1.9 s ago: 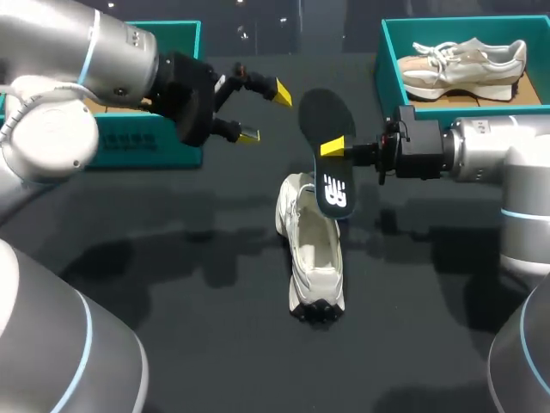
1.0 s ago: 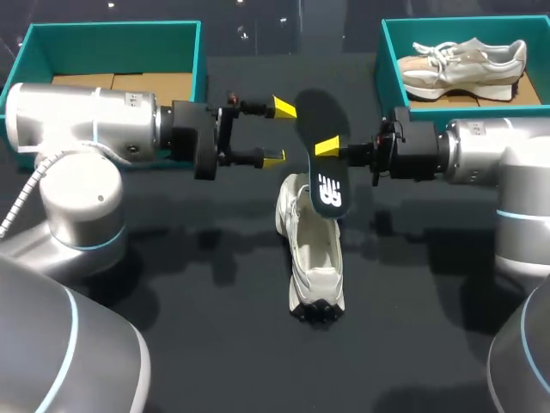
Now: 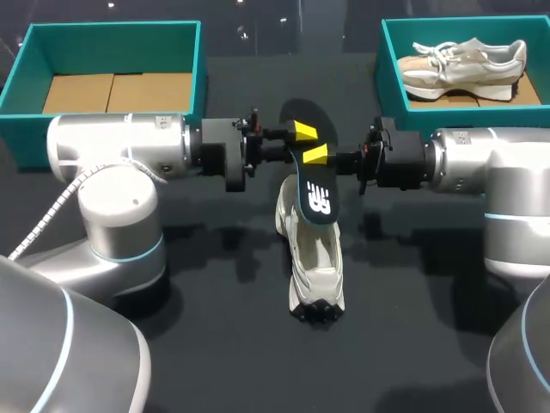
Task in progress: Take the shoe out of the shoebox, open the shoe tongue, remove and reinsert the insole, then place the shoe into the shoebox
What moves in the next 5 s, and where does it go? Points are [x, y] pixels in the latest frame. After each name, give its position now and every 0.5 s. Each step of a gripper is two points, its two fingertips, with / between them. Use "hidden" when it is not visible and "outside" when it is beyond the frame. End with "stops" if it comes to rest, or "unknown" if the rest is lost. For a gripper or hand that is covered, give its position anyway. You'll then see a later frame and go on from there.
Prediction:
black insole with white logo: [312, 160] [313, 159] [312, 160] [306, 159] [288, 162] [278, 171] [270, 178] [276, 174] [281, 199] [288, 221] [293, 240]
robot's left gripper: [315, 137]/[314, 149] [319, 143]/[318, 147] [321, 147]/[321, 149] [317, 145]/[316, 147] [296, 148]/[296, 150] [288, 160]/[288, 163] [280, 164]/[280, 167] [284, 161]/[284, 164] [291, 193]/[291, 196] [297, 223]/[297, 227] [303, 233]/[303, 237]
robot's right gripper: [302, 160]/[302, 162] [304, 160]/[304, 163] [302, 159]/[302, 161] [316, 155]/[314, 170] [341, 145]/[338, 174] [362, 165]/[361, 178] [367, 179]/[369, 174] [374, 194]/[375, 179] [397, 238]/[398, 204] [382, 267]/[386, 225] [381, 271]/[385, 229]

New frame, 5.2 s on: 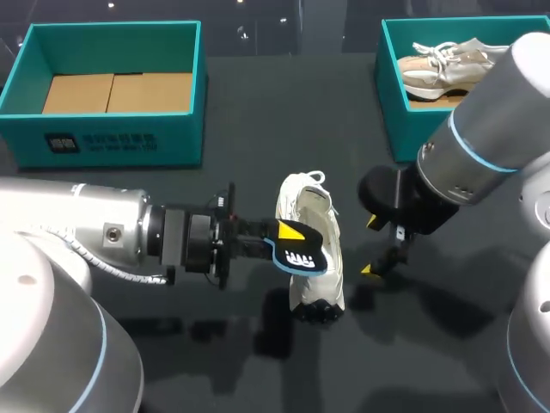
black insole with white logo: [295, 246] [306, 251] [315, 255] [317, 255] [322, 265] stops
robot's left gripper: [302, 242]/[302, 245] [312, 248]/[312, 251] [327, 257]/[327, 260] [331, 254]/[330, 258] [337, 262]/[336, 265] [338, 266]/[337, 270] [335, 267]/[335, 271] [334, 267]/[333, 271] [335, 269]/[335, 272] [336, 266]/[336, 269] [336, 264]/[336, 267]
robot's right gripper: [367, 276]/[371, 234] [361, 281]/[365, 243] [355, 289]/[360, 251] [351, 294]/[357, 255] [356, 295]/[362, 257] [354, 296]/[360, 258] [352, 294]/[357, 254] [349, 290]/[352, 250] stops

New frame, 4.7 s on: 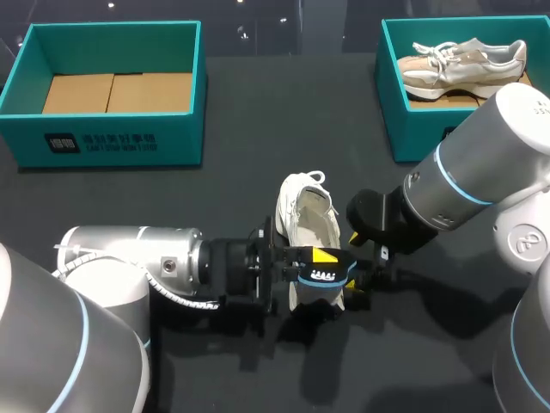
black insole with white logo: [323, 267] [323, 264] [321, 262] [321, 256] [321, 254] [322, 251] [322, 249] [323, 248] [323, 248] [322, 246] [318, 238]
robot's left gripper: [337, 265]/[337, 269] [336, 264]/[336, 267] [334, 261]/[334, 265] [332, 255]/[332, 259] [331, 252]/[331, 255] [329, 250]/[329, 253] [327, 248]/[327, 251] [329, 239]/[329, 254] [329, 235]/[329, 252] [332, 248]/[331, 252] [325, 248]/[325, 251]

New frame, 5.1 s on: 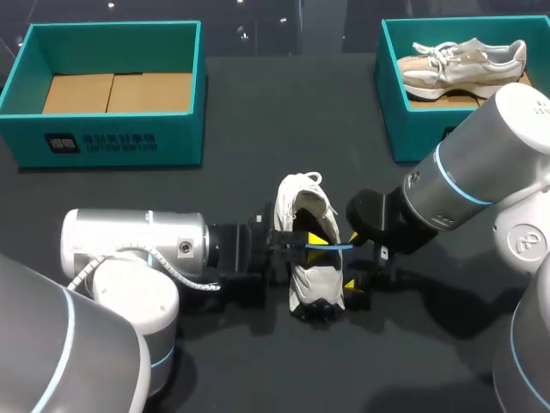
robot's left gripper: [325, 248]/[325, 250] [326, 242]/[326, 246] [330, 238]/[330, 256] [328, 253]/[328, 256] [322, 245]/[322, 248] [332, 237]/[331, 258] [329, 256]/[328, 259] [327, 247]/[326, 250] [334, 239]/[333, 256] [328, 257]/[327, 260] [323, 249]/[322, 251]

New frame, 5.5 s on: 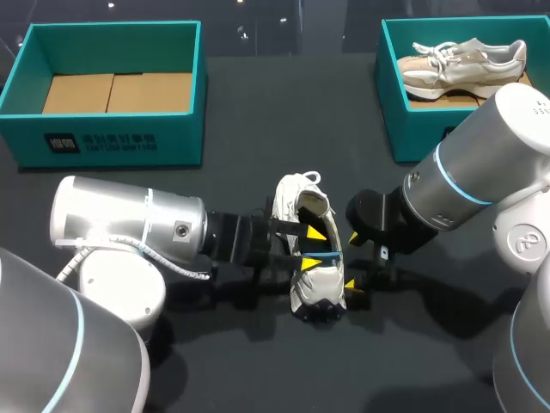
robot's left gripper: [323, 243]/[320, 260] [316, 248]/[310, 267] [308, 247]/[299, 265] [277, 245]/[266, 260] [239, 234]/[238, 234] [248, 235]/[248, 235] [269, 234]/[268, 234] [293, 236]/[293, 236] [310, 250]/[310, 250] [316, 263]/[316, 263] [319, 268]/[318, 268]
robot's right gripper: [350, 290]/[353, 250] [350, 290]/[353, 250] [361, 289]/[365, 249] [400, 295]/[399, 254] [412, 293]/[411, 251] [436, 292]/[437, 253] [467, 290]/[468, 251] stops

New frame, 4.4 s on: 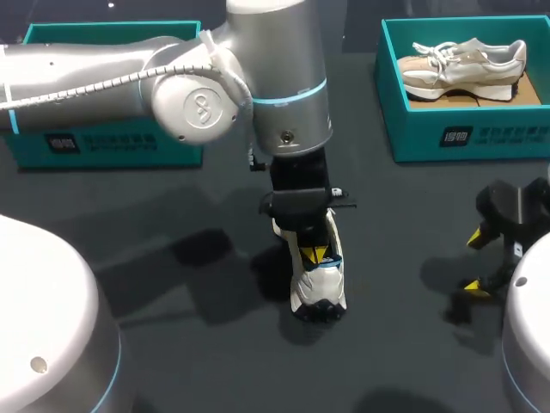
black insole with white logo: [312, 235] [312, 236] [312, 236] [312, 239] [312, 241] hidden hidden [312, 242] hidden hidden [321, 246]
white sneaker: [310, 245] [310, 245] [310, 245] [310, 245] [310, 245] [310, 245] [310, 245] [310, 245] [313, 247] [321, 250] [321, 250]
robot's left gripper: [316, 260]/[316, 260] [319, 268]/[318, 268] [321, 266]/[321, 266] [319, 280]/[319, 280] [317, 263]/[317, 263] [321, 268]/[320, 268] [317, 287]/[317, 287] [310, 269]/[310, 269] [321, 279]/[321, 279] [318, 297]/[318, 297] [327, 274]/[327, 274]

